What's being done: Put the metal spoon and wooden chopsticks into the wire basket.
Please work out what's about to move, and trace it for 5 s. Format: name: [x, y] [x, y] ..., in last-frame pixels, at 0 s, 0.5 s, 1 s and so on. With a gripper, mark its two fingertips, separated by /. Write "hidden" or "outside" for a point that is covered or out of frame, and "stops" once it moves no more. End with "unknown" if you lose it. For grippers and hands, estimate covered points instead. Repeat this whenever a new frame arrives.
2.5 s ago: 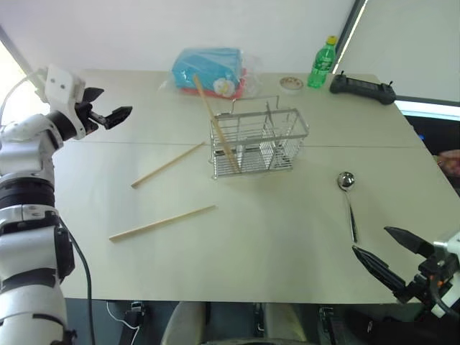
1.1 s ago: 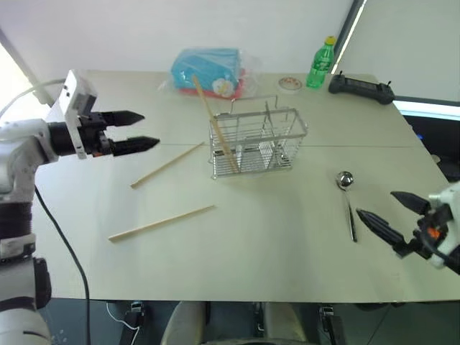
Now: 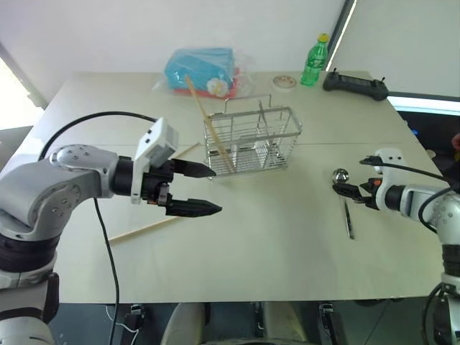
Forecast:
metal spoon: [344, 198] [345, 198] [345, 198] [349, 123] [332, 54] [293, 70] [268, 127] [278, 125] [282, 125] [288, 126] [289, 127]
left gripper: [216, 174]/[222, 208] [219, 173]/[225, 208] [222, 170]/[229, 206] [218, 147]/[228, 180] [211, 118]/[224, 147] [207, 112]/[222, 141] [206, 111]/[221, 140] [175, 122]/[188, 149] [147, 139]/[159, 162] [167, 140]/[179, 160] [177, 145]/[188, 158]
right gripper: [359, 185]/[333, 186] [348, 184]/[332, 187] [339, 187]/[336, 190] [347, 114]/[343, 117] [331, 40]/[327, 43] [293, 59]/[289, 62] [294, 88]/[267, 86] [317, 106]/[296, 120] [312, 157]/[301, 190] [312, 176]/[297, 207] [321, 177]/[301, 205]

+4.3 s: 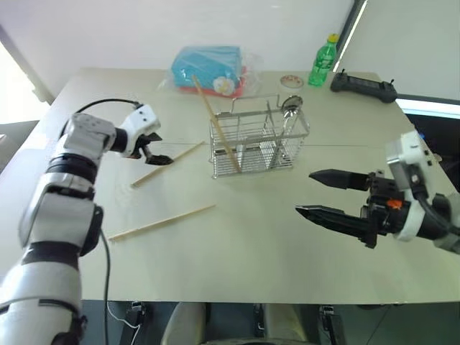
wooden chopstick: [167, 165] [170, 164] [168, 166] [162, 122] [168, 50] [210, 62] [230, 91] [229, 111] [221, 117] [226, 116] [224, 116]
left gripper: [162, 139]/[173, 161] [175, 142]/[188, 159] [180, 149]/[187, 157] [170, 102]/[173, 105] [164, 16]/[167, 17] [209, 8]/[215, 10] [226, 42]/[246, 45] [214, 42]/[243, 46] [184, 94]/[197, 115] [198, 187]/[195, 218] [204, 194]/[201, 223]
right gripper: [308, 175]/[295, 208] [318, 178]/[300, 206] [324, 175]/[304, 202] [326, 177]/[306, 203] [325, 181]/[305, 206] [326, 177]/[305, 200] [329, 175]/[307, 195] [331, 171]/[309, 190] [324, 171]/[304, 190] [318, 172]/[298, 189] [307, 201]/[289, 228]

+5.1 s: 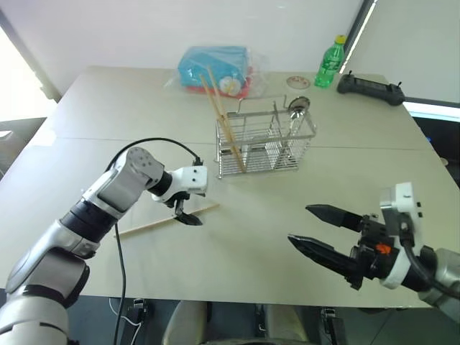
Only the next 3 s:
wooden chopstick: [166, 221] [170, 222] [162, 206] [172, 124] [183, 43] [222, 71] [246, 99]
left gripper: [205, 196]/[203, 224] [208, 212]/[208, 216] [201, 194]/[202, 197] [186, 97]/[189, 98] [171, 0]/[175, 0] [221, 19]/[227, 20] [253, 43]/[261, 46]
right gripper: [305, 207]/[287, 236] [306, 208]/[289, 239] [305, 206]/[289, 237] [313, 181]/[295, 211] [321, 157]/[301, 185] [326, 152]/[303, 177] [330, 148]/[306, 172]

